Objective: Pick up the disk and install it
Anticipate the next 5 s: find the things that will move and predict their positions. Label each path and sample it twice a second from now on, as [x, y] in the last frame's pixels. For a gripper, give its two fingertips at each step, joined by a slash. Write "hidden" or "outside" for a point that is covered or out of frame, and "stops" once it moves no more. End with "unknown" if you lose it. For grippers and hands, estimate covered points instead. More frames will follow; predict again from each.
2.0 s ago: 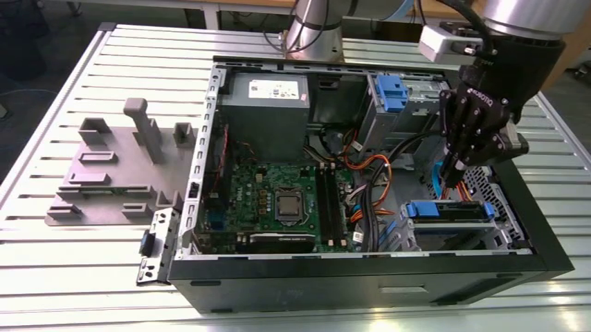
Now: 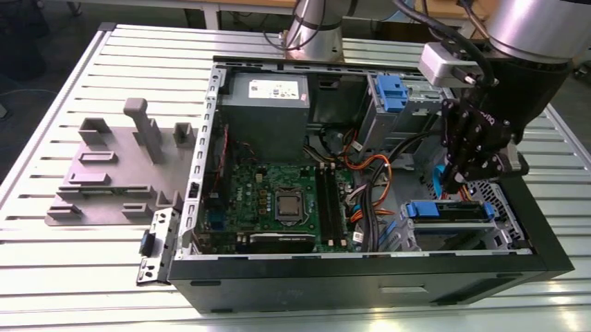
gripper: [449, 185]/[451, 188] [450, 190]/[452, 193] [450, 192]/[453, 195] [451, 194]/[454, 198] stops

